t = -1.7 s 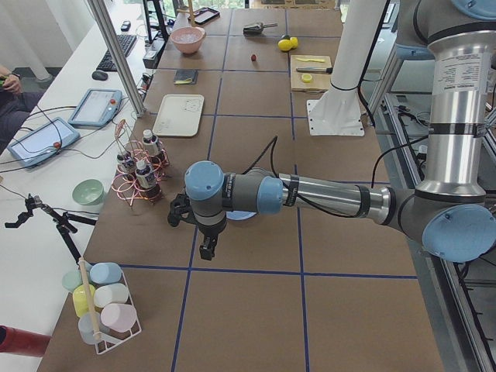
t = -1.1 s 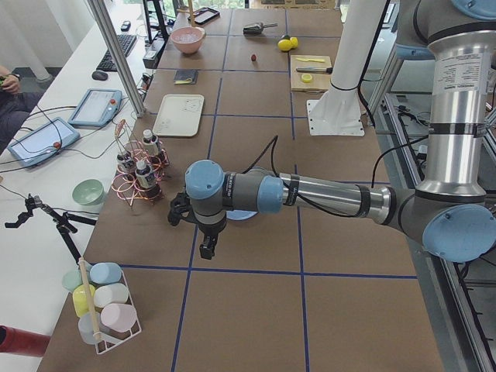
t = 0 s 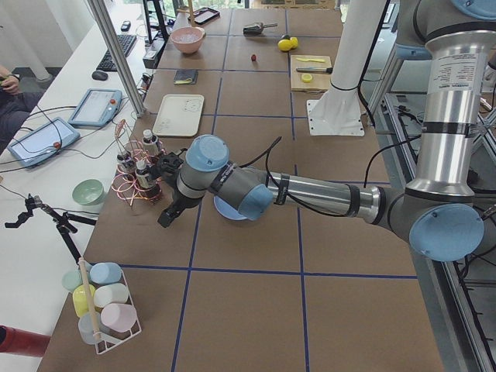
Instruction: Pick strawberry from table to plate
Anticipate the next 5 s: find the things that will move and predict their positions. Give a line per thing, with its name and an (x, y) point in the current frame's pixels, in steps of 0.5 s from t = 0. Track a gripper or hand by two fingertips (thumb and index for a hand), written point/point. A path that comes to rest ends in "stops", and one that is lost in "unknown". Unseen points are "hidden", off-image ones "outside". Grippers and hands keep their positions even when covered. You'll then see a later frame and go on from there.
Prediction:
blue plate: (238, 202) (238, 202) (238, 200) (239, 197) (240, 191) (241, 183) (243, 174) (242, 145) (243, 115) (248, 114) (253, 114)
robot's left gripper: (167, 222)/(188, 203) (189, 207)/(208, 190) (211, 217)/(223, 200) (225, 223)/(229, 211) (230, 225)/(235, 214) (234, 222)/(237, 215) (235, 204)/(235, 203) (232, 156)/(233, 156) (235, 126)/(235, 125) (245, 126)/(245, 126) (248, 128)/(248, 127)

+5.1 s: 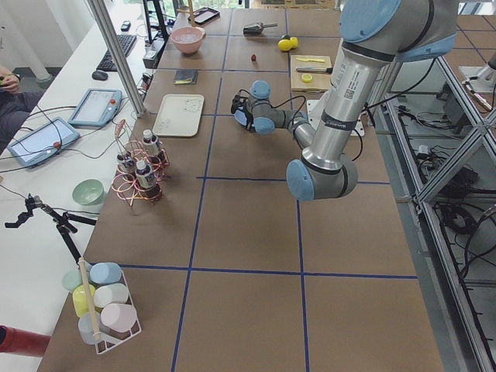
person's hand: (5, 79)/(2, 84) (5, 79)/(2, 84) (5, 79)/(2, 84) (5, 79)/(2, 84) (5, 79)/(2, 84) (5, 79)/(2, 84) (5, 79)/(2, 84) (5, 79)/(2, 84) (6, 79)/(3, 84) (8, 77)/(9, 81) (11, 75)/(15, 78)
robot's left gripper: (248, 128)/(248, 127) (246, 131)/(250, 120) (223, 131)/(232, 118) (192, 165)/(203, 149) (186, 234)/(200, 212) (196, 261)/(209, 234) stops
robot's right gripper: (240, 6)/(239, 1) (240, 6)/(239, 1) (237, 6)/(234, 1) (236, 14)/(232, 9) (234, 24)/(231, 19) (239, 42)/(238, 35) (252, 55)/(250, 48) (254, 60)/(252, 52) stops

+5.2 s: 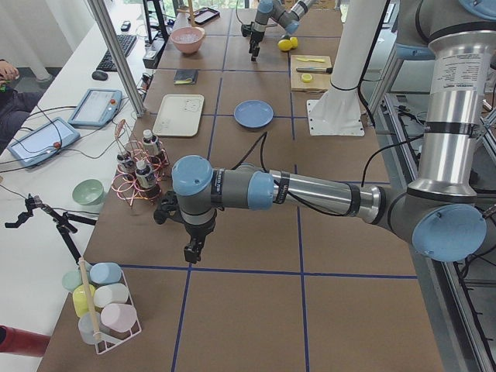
red strawberry: (253, 57) hidden hidden hidden hidden hidden hidden hidden hidden hidden (254, 113)
person's hand: (12, 74)/(17, 77) (11, 83)/(14, 87) (10, 92)/(12, 98) (9, 99)/(9, 106) (9, 99)/(10, 105) (9, 98)/(11, 104) (9, 98)/(11, 104) (9, 98)/(11, 105) (9, 98)/(11, 105) stops
robot's right gripper: (252, 62)/(250, 54) (252, 63)/(250, 56) (253, 63)/(251, 58) (249, 63)/(249, 61) (241, 78)/(241, 76) (244, 92)/(245, 89) (246, 111)/(247, 107) (250, 116)/(250, 112) (250, 117)/(251, 113) (249, 117)/(250, 108) (231, 91)/(233, 81)

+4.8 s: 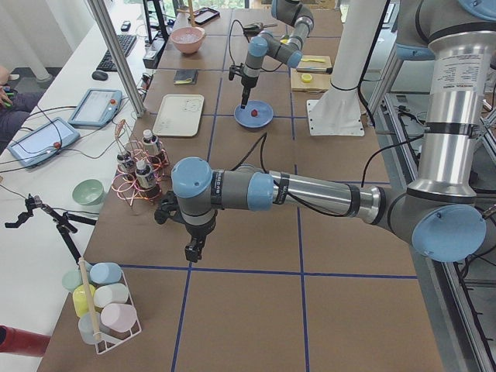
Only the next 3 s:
person's hand: (9, 98)/(12, 104) (11, 93)/(14, 98) outside outside outside outside (17, 76)/(26, 81)
robot's left gripper: (198, 257)/(210, 230) (200, 260)/(212, 233) (205, 263)/(216, 236) stops
robot's right gripper: (240, 107)/(242, 97) (228, 63)/(228, 54) (237, 23)/(234, 15) (251, 9)/(251, 1) (256, 8)/(256, 1) stops

